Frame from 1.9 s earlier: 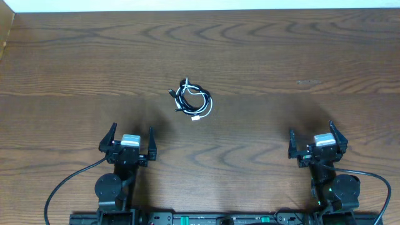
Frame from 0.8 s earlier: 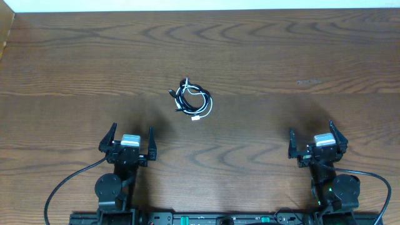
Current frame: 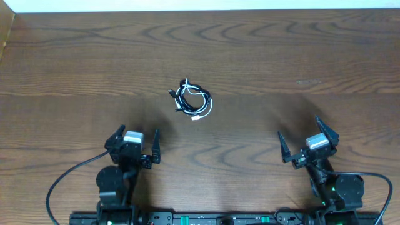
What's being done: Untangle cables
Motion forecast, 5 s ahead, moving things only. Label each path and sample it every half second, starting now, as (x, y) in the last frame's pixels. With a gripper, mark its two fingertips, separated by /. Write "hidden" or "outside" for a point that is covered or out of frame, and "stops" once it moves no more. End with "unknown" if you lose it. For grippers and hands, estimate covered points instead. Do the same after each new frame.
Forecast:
black cable: (191, 99) (191, 99) (191, 99) (191, 99) (191, 99) (189, 99) (185, 99) (182, 91) (193, 64) (200, 63) (226, 78)
white cable: (194, 101) (194, 101) (194, 101) (194, 101) (194, 101) (193, 101) (191, 102) (188, 95) (196, 65) (202, 64) (226, 76)
robot's left gripper: (127, 126)/(159, 132) (130, 100)/(161, 109) (158, 71)/(182, 79) (173, 75)/(193, 85) (178, 71)/(192, 78) (178, 81)/(187, 84) (183, 87)/(184, 87) (173, 71)/(174, 72) (183, 52)/(184, 52) (186, 50)/(187, 50) (204, 54)/(205, 53)
robot's right gripper: (279, 132)/(313, 117) (273, 111)/(303, 91) (261, 91)/(285, 75) (260, 91)/(284, 78) (260, 91)/(284, 78) (260, 91)/(284, 79) (260, 91)/(284, 78) (256, 76)/(280, 70) (229, 71)/(247, 67) (215, 72)/(230, 73) (221, 74)/(238, 77)

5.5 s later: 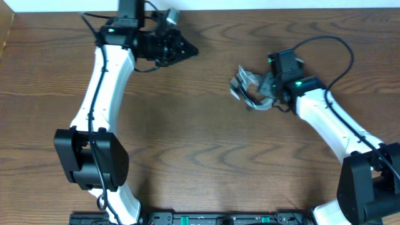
black cable: (252, 92) (269, 95) (270, 96) (270, 96) (266, 96) (243, 82) (236, 79) (234, 76) (236, 77) (234, 77) (233, 79)
white cable: (249, 88) (268, 93) (268, 92) (268, 93) (265, 94) (243, 79) (234, 75) (234, 75) (236, 76) (233, 76) (231, 79)
robot's left gripper: (197, 52)/(198, 51) (187, 53)/(188, 53) (174, 56)/(175, 56) (174, 56)/(175, 56) (174, 56)/(175, 56) (181, 58)/(189, 56) (181, 59)/(197, 56) (200, 62)/(215, 66) (209, 65)/(219, 74) (218, 66)/(225, 75) (221, 70)/(222, 70)
robot's right gripper: (263, 83)/(280, 91) (258, 80)/(275, 84) (253, 99)/(270, 98) (254, 104)/(264, 100) (260, 102)/(260, 102) (245, 80)/(245, 80) (244, 79)/(244, 79) (241, 70)/(241, 70) (247, 69)/(247, 69) (245, 64)/(245, 64) (246, 64)/(248, 63)

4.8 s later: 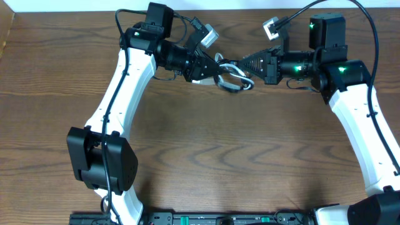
black cable: (233, 77) (233, 78) (234, 74) (233, 73) (227, 75) (224, 77) (229, 76) (226, 80) (210, 101) stops
white cable: (229, 75) (231, 79) (229, 75) (231, 73) (227, 74) (225, 75) (229, 74) (226, 79) (207, 104) stops
robot's left gripper: (221, 69)/(222, 70) (221, 63)/(221, 63) (223, 60)/(223, 60) (222, 60)/(223, 59) (209, 64)/(209, 64) (215, 63)/(215, 63) (218, 63)/(218, 62) (218, 62)/(219, 61) (216, 62)/(220, 60) (194, 71)/(201, 71) (177, 82)/(185, 85)
robot's right gripper: (240, 63)/(240, 63) (241, 68)/(254, 65) (225, 74)/(232, 70) (223, 70)/(223, 70) (252, 51)/(252, 51) (231, 71)/(238, 68) (225, 75)/(228, 68) (220, 69)/(220, 69) (227, 52)/(227, 52) (249, 59)/(252, 60) (252, 63)/(259, 65)

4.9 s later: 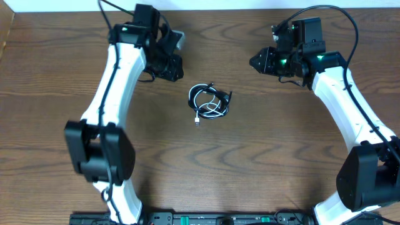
black cable: (210, 101) (210, 101) (211, 102) (204, 92) (191, 75) (191, 65) (193, 64) (195, 67) (196, 70) (200, 73) (202, 72)
white cable: (207, 104) (207, 104) (209, 104) (202, 95) (190, 79) (191, 67) (193, 67) (195, 70) (196, 73) (201, 76) (204, 76)
robot's left gripper: (174, 74)/(183, 77) (184, 91)/(191, 94) (194, 91)/(201, 95) (192, 94)/(193, 94) (175, 61)/(176, 61) (177, 54)/(177, 54) (187, 54)/(188, 53) (188, 55)/(188, 54) (188, 57)/(189, 57) (189, 60)/(190, 59) (177, 58)/(178, 57)
robot's right gripper: (251, 61)/(257, 63) (253, 65)/(263, 67) (256, 65)/(268, 68) (256, 66)/(268, 69) (231, 63)/(241, 62) (204, 66)/(215, 62) (195, 72)/(206, 67) (187, 80)/(196, 73) (190, 78)/(194, 74) (196, 78)/(196, 78) (200, 84)/(200, 84)

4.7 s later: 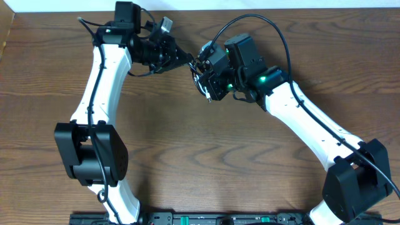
black cable: (204, 75) (200, 70) (207, 63) (213, 59) (209, 63) (206, 63) (209, 64) (222, 66) (237, 82) (245, 104) (244, 103)
white cable: (206, 79) (203, 73) (208, 65) (213, 59) (208, 63) (206, 61) (208, 62) (222, 67) (240, 88) (250, 111) (250, 111)
robot's left gripper: (189, 59)/(189, 59) (175, 60)/(176, 60) (179, 56)/(180, 56) (202, 43)/(202, 42) (211, 44)/(211, 44) (215, 46)/(216, 46) (216, 43)/(216, 42) (216, 40)/(216, 40) (219, 33)/(219, 33) (199, 43)/(200, 42) (210, 56)/(218, 57)
robot's right gripper: (202, 81)/(202, 81) (209, 72)/(209, 72) (250, 55)/(250, 55) (228, 61)/(239, 58) (222, 62)/(239, 62) (217, 59)/(232, 63) (212, 56)/(224, 60) (215, 59)/(228, 65) (242, 81)/(252, 85) (254, 88)/(265, 90) (263, 73)/(278, 77)

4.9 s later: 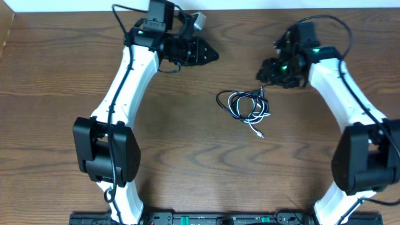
black cable: (244, 103) (244, 103) (244, 103) (244, 103) (244, 103) (244, 104) (238, 102) (213, 78) (206, 65) (205, 61) (202, 56)
white cable: (250, 111) (250, 111) (250, 111) (250, 111) (250, 111) (250, 112) (242, 109) (213, 85) (203, 68) (202, 63) (201, 58)
robot's left gripper: (213, 56)/(218, 56) (196, 63)/(207, 71) (201, 79)/(210, 87) (213, 88)/(219, 96) (220, 87)/(226, 94) (223, 93)/(228, 99) (222, 97)/(222, 98) (201, 55)/(202, 56) (202, 39)/(202, 40) (201, 36)/(202, 36) (202, 28)/(203, 28)
robot's right gripper: (259, 76)/(273, 79) (265, 73)/(281, 77) (266, 74)/(282, 78) (267, 74)/(283, 78) (268, 74)/(284, 77) (268, 74)/(284, 77) (268, 72)/(284, 76) (244, 65)/(260, 66) (227, 56)/(239, 58) (221, 53)/(232, 54) (209, 54)/(221, 57)

